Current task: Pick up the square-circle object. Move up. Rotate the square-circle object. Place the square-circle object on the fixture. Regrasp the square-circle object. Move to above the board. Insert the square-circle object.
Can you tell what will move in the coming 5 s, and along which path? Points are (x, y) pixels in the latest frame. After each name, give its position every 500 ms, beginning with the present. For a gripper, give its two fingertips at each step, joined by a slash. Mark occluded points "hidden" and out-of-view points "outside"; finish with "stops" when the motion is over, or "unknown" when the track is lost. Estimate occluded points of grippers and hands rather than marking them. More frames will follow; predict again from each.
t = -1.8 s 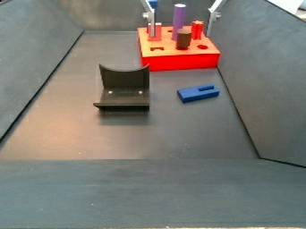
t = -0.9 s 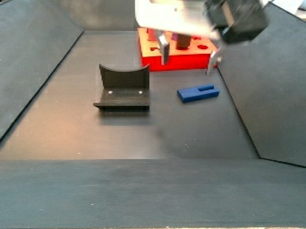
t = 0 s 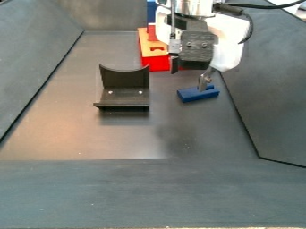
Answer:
blue two-pronged square-circle block: (198, 93) (198, 93) (198, 93) (198, 93) (198, 93) (198, 94) (197, 95) (196, 90) (199, 79) (202, 76) (205, 76)
gripper: (175, 73)/(199, 88) (178, 74)/(198, 91) (187, 82)/(205, 99) (184, 80)/(198, 98) (181, 87)/(194, 106) (186, 92)/(191, 101) (184, 92)/(190, 101) (183, 91)/(189, 99) (185, 76)/(191, 85) (191, 69)/(199, 79) (194, 69)/(196, 79)

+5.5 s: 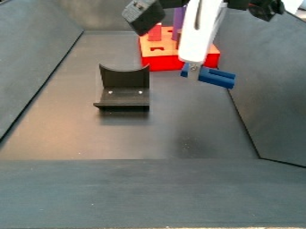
blue two-pronged square-circle block: (207, 76) (206, 78) (204, 79) (202, 79) (199, 82) (197, 96) (195, 107) (193, 113) stops
gripper: (196, 69)/(192, 78) (199, 70)/(189, 77) (201, 72)/(187, 76) (203, 73)/(186, 74) (203, 76)/(186, 76) (201, 92)/(184, 91) (198, 101)/(183, 101) (197, 107)/(182, 107) (205, 108)/(172, 108) (208, 94)/(172, 93) (212, 79)/(174, 78)

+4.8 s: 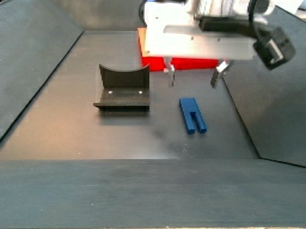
gripper: (210, 85)/(173, 84) (212, 75)/(176, 78) (207, 75)/(179, 86) (202, 73)/(185, 89) (196, 71)/(191, 91) (190, 71)/(198, 92) (184, 71)/(205, 92) (180, 73)/(210, 90) (176, 75)/(213, 87) (175, 78)/(213, 83) (175, 82)/(213, 83)

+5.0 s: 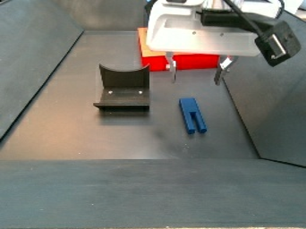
blue two-pronged square-circle block: (193, 115) (193, 115) (193, 115) (194, 108) (195, 100) (196, 88) (200, 71) (203, 51) (192, 28) (168, 14) (151, 12)
gripper: (175, 82)/(213, 83) (174, 95)/(210, 97) (173, 105)/(207, 106) (181, 107)/(197, 108) (184, 93)/(200, 94) (184, 82)/(201, 83) (186, 66)/(205, 67) (190, 45)/(210, 46) (178, 22)/(197, 24) (156, 9)/(174, 11) (141, 6)/(158, 8)

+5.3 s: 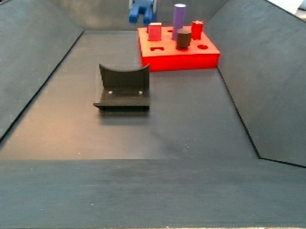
blue two-pronged square-circle block: (142, 11) (131, 26) (123, 29) (124, 36) (126, 72) (126, 76) (125, 80) (125, 83) stops
gripper: (133, 10)/(150, 12) (122, 22)/(140, 24) (114, 21)/(132, 21) (115, 29)/(133, 30) (116, 58)/(133, 57) (117, 75)/(132, 74) (106, 72)/(140, 71) (101, 49)/(138, 49) (98, 21)/(137, 20) (100, 6)/(140, 4) (100, 9)/(139, 5)

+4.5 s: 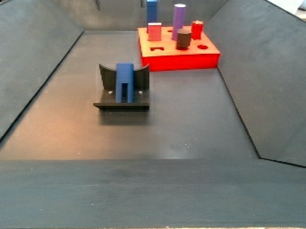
blue two-pronged square-circle block: (125, 83) (125, 83) (125, 83) (125, 83) (125, 83) (125, 83) (125, 83) (125, 83) (125, 82) (134, 75) (151, 57)
gripper: (100, 6)/(140, 4) (100, 9)/(139, 5) (100, 10)/(140, 6) (100, 9)/(141, 6) (100, 7)/(142, 5) (99, 6)/(142, 3) (104, 32)/(145, 28) (108, 58)/(145, 55) (109, 76)/(143, 74) (123, 78)/(139, 76) (140, 58)/(157, 56)

